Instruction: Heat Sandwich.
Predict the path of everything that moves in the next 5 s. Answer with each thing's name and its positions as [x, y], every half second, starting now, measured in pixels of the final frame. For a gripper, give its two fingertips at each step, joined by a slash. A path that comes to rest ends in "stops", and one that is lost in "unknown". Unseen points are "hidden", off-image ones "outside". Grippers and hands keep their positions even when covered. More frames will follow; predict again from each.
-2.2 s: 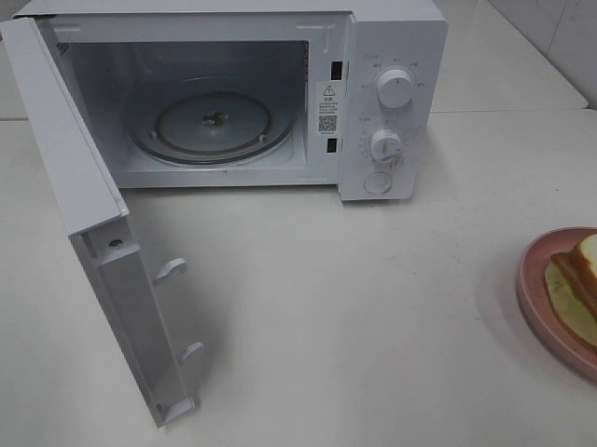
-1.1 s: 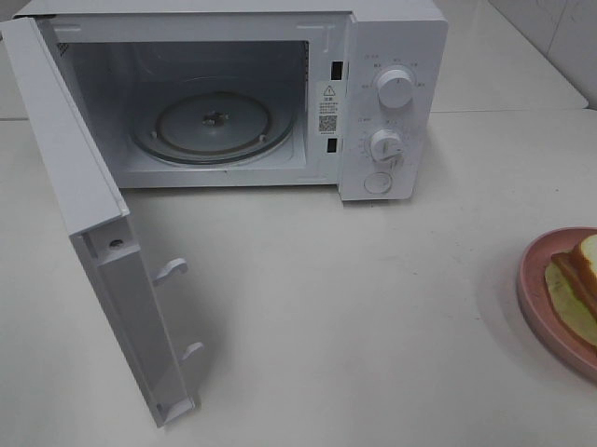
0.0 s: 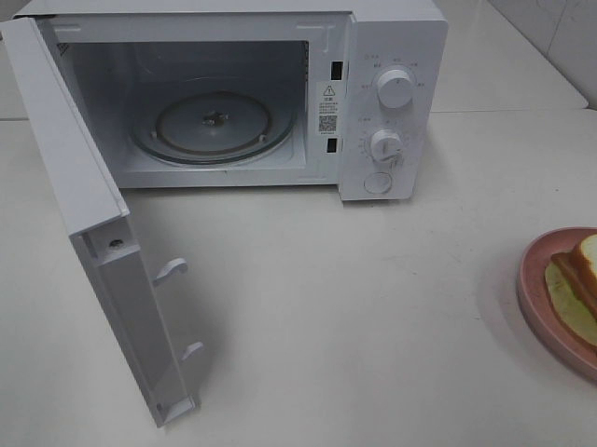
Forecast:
white microwave door: [91, 210] [91, 210] [91, 210] [91, 210] [91, 210] [91, 210] [91, 210] [129, 193] [172, 153] [192, 124] [193, 118]
black robot gripper: outside outside outside outside outside outside outside [68, 140]/[77, 190] [118, 125]/[132, 174] [184, 111]/[209, 159] [239, 88]/[274, 128]

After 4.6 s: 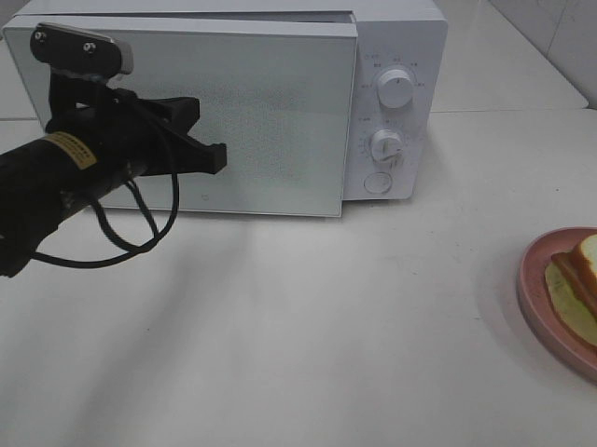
black robot gripper: [198, 109]/[225, 156] [249, 83]/[286, 122] [286, 79]/[327, 112] [298, 79]/[341, 109] [282, 113]/[324, 143] [250, 179]/[277, 223] [163, 216]/[177, 279] outside outside outside outside

